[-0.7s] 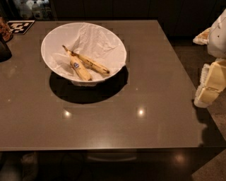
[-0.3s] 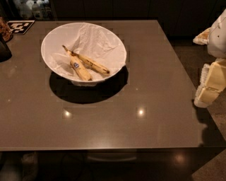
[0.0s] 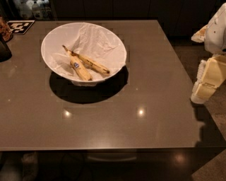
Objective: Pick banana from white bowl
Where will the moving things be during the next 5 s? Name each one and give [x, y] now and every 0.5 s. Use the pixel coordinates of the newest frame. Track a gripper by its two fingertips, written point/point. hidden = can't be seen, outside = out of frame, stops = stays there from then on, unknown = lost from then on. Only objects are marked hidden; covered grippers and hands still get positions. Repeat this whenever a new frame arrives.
robot gripper: [197, 101]/[195, 92] [178, 88]/[177, 78] [170, 81]/[169, 72] [159, 75]/[158, 65] [133, 59]/[133, 51] [119, 63]/[120, 54] [105, 66]/[106, 57] [99, 67]/[101, 57] [93, 69]/[96, 58] [92, 71]/[97, 60] [91, 73]/[98, 61]

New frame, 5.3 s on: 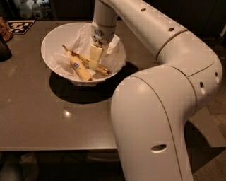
brown-spotted banana without sticker: [91, 63] [91, 63] [91, 63] [91, 63] [91, 63] [91, 63] [91, 63] [92, 63] [92, 64] [96, 60] [108, 52]
robot gripper: [91, 74]/[99, 62] [94, 72]/[100, 62] [94, 72]/[100, 62] [94, 73]/[100, 62] [94, 73]/[100, 62] [93, 75]/[99, 63] [93, 77]/[99, 64] [93, 76]/[98, 65] [93, 74]/[96, 66] [96, 70]/[99, 62] [107, 60]/[109, 53]

